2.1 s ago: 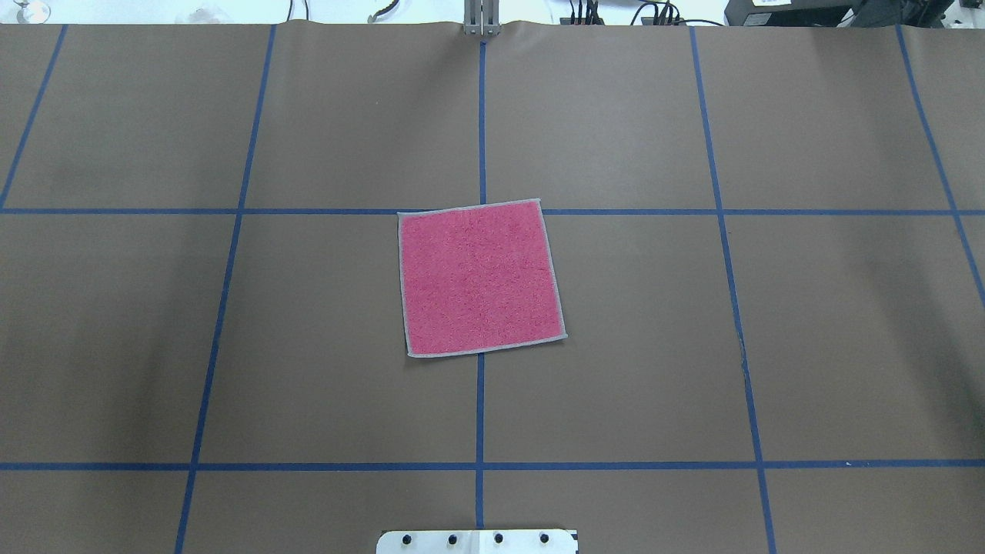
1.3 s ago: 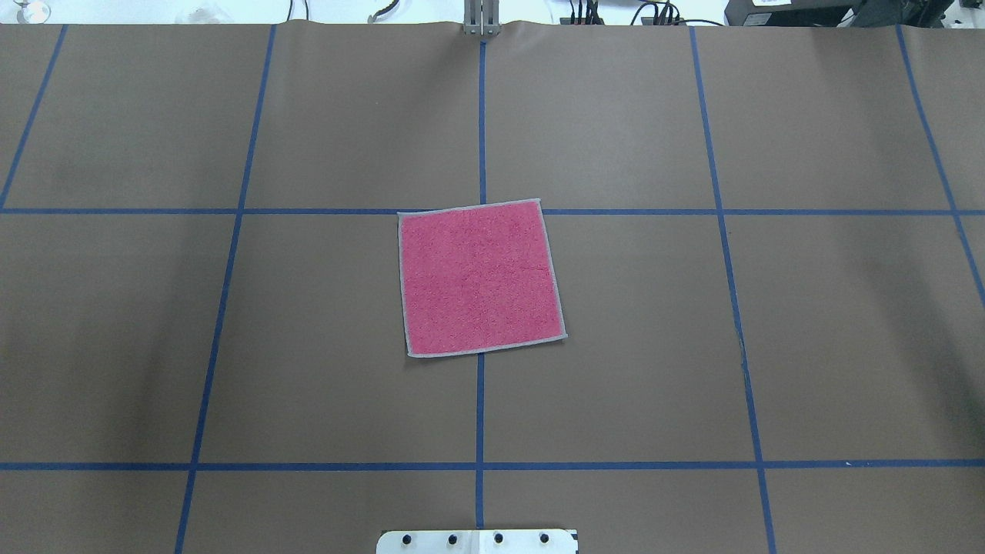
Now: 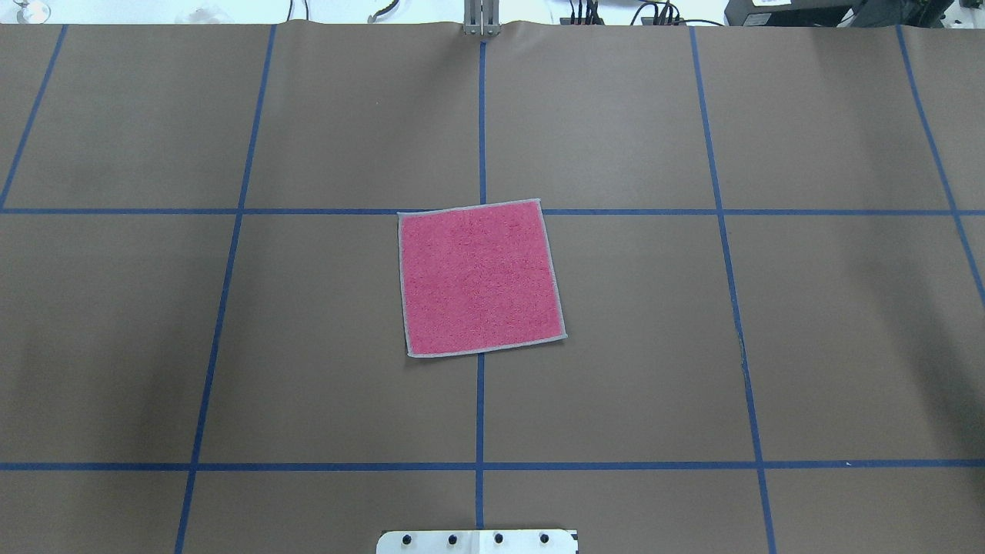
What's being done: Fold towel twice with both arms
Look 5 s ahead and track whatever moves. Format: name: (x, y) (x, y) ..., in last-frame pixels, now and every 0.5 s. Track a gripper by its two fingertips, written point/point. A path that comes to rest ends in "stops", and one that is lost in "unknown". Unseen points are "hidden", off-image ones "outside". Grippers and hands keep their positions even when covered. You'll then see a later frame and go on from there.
robot's left gripper: outside outside outside outside/(43, 184) (51, 205)/(107, 186) (62, 209)/(117, 190) (64, 210)/(119, 192) stops
robot's right gripper: outside (934, 244)/outside (756, 257)/(811, 271) (608, 297)/(660, 321) (556, 326)/(605, 355) (541, 326)/(584, 356) (538, 326)/(572, 351) (539, 325)/(570, 348) (542, 324)/(569, 343) (546, 322)/(567, 338) (548, 320)/(566, 333)

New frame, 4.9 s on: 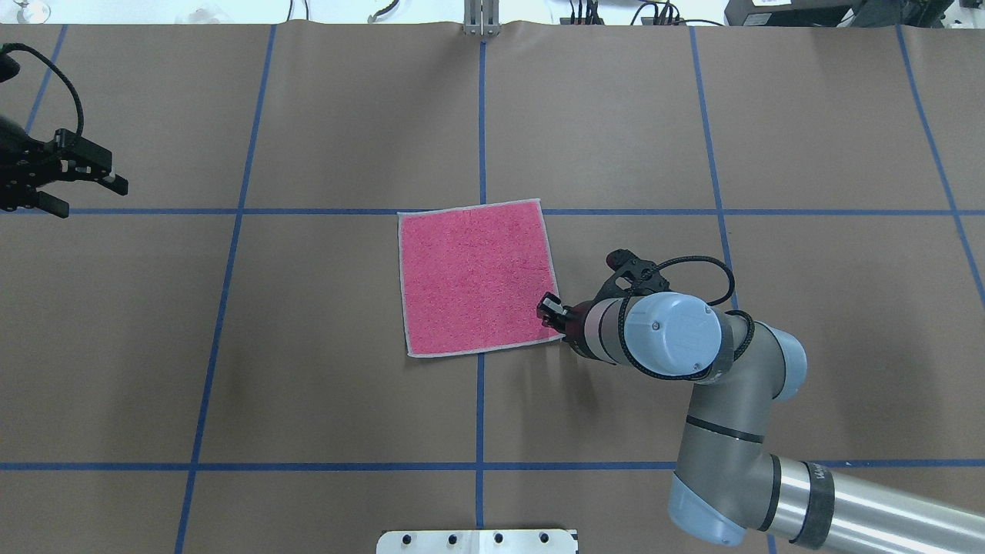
robot's left gripper: (71, 212)/(126, 192) (76, 214)/(132, 193) (78, 214)/(133, 193) (79, 215)/(134, 193) (79, 214)/(135, 193) (80, 215)/(135, 193) (80, 215)/(136, 194) (81, 215)/(137, 194) (121, 214)/(175, 192) (256, 240)/(308, 214) (348, 305)/(394, 277)
robot's right gripper: (548, 320)/(566, 333) (551, 321)/(565, 332) (552, 322)/(565, 331) (553, 320)/(566, 329) (551, 322)/(564, 332) (551, 323)/(562, 332) (552, 324)/(561, 331) (556, 329)/(557, 329) (559, 329)/(559, 329) (567, 340)/(567, 340) (570, 349)/(570, 349)

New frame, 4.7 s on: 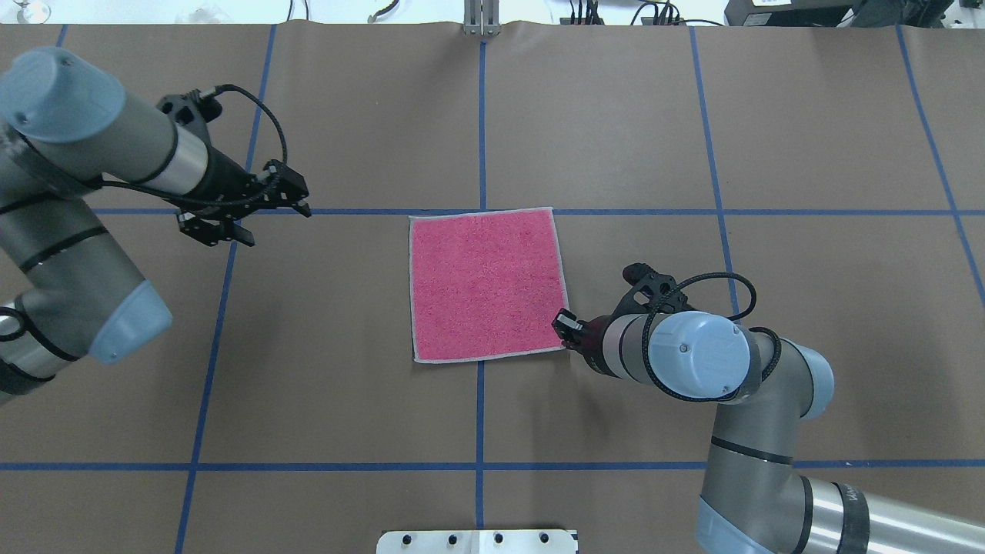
pink and grey towel: (488, 286) (492, 290) (496, 294) (496, 294) (496, 294) (496, 294) (495, 295) (494, 298) (493, 301) stops
robot's left gripper: (295, 258)/(345, 230) (360, 320)/(404, 294) (392, 357)/(426, 337) (408, 373)/(437, 356) (417, 372)/(443, 356) (419, 370)/(438, 359) (420, 368)/(435, 359) (428, 363)/(428, 363) stops

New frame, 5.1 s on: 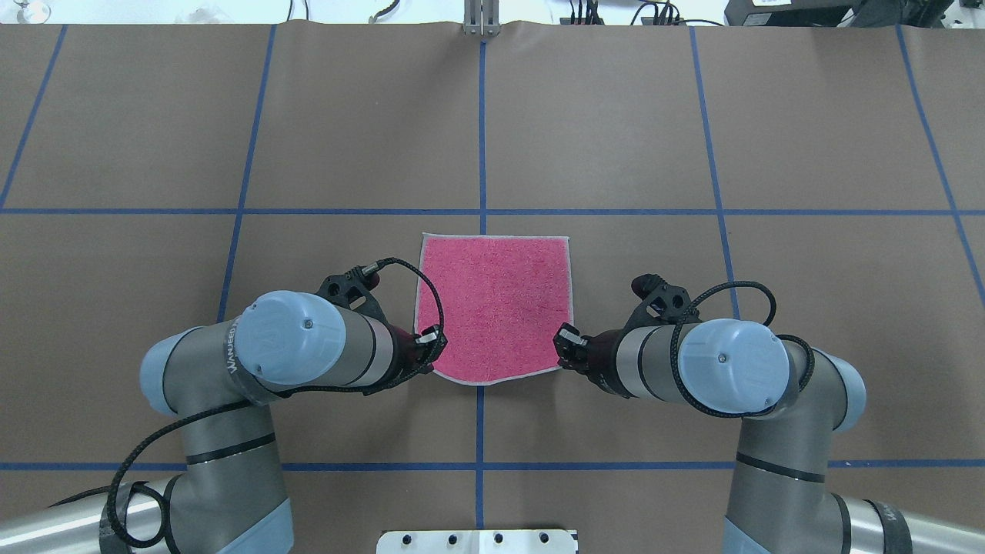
pink and grey towel: (496, 308) (494, 287) (494, 275) stops
robot's left gripper: (428, 364)/(428, 364) (433, 302)/(433, 302) (425, 264)/(425, 264) (419, 252)/(419, 252) (421, 248)/(421, 248) (423, 248)/(423, 247) (413, 242)/(436, 224) (404, 223)/(433, 199) stops
robot's right gripper: (564, 359)/(564, 359) (568, 313)/(568, 313) (566, 271)/(566, 271) (568, 256)/(568, 256) (567, 254)/(567, 254) (561, 244)/(572, 255) (554, 234)/(576, 256) (548, 242)/(570, 267) (537, 270)/(561, 304) (541, 273)/(564, 310) (546, 275)/(567, 311)

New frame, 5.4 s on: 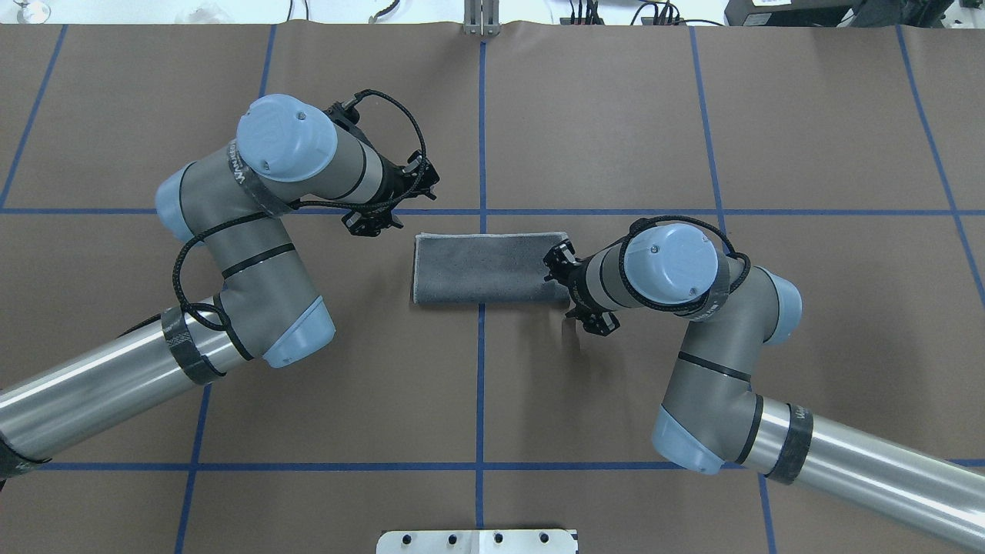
pink and grey towel: (492, 269) (492, 269) (494, 271) (498, 292) (503, 335) (507, 367) stops
robot's left gripper: (400, 222)/(431, 196) (400, 222)/(431, 197) (401, 222)/(431, 196) (402, 222)/(432, 196) (408, 230)/(438, 203) (421, 272)/(451, 244) (423, 315)/(453, 288) (427, 338)/(453, 316) (431, 342)/(450, 326) (436, 339)/(445, 331) (442, 333)/(442, 333)
robot's right gripper: (550, 278)/(571, 312) (559, 292)/(563, 300) (561, 295)/(561, 295) (555, 330)/(556, 331) (540, 391)/(541, 392) (534, 419)/(536, 422) (541, 393)/(569, 431) (550, 353)/(591, 408) (558, 336)/(599, 388) stops

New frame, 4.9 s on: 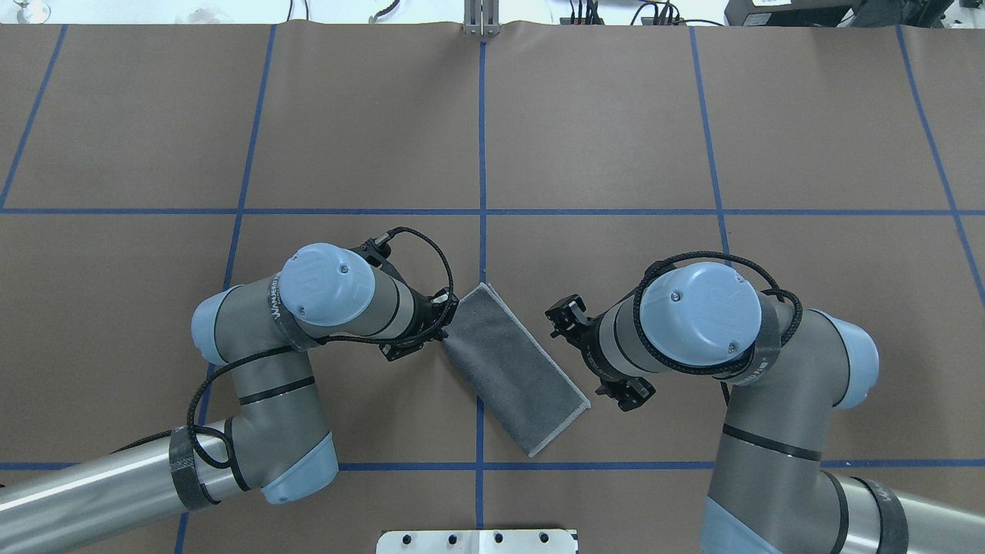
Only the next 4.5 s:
pink and grey towel: (509, 369) (507, 352) (504, 328) (502, 303) (500, 286) stops
robot's left gripper: (442, 334)/(442, 334) (453, 293)/(453, 293) (481, 231)/(482, 230) (467, 199)/(496, 178) (445, 217)/(480, 190) (424, 292)/(465, 254) (429, 333)/(466, 300) (439, 347)/(471, 320) (449, 350)/(469, 333) (463, 341)/(463, 341)
robot's right gripper: (558, 335)/(599, 386) (563, 322)/(604, 374) (573, 305)/(615, 355) (577, 299)/(618, 348) (590, 270)/(632, 319) (603, 255)/(646, 303) (614, 243)/(660, 286) (636, 242)/(685, 282) (657, 237)/(707, 273) (659, 236)/(710, 273)

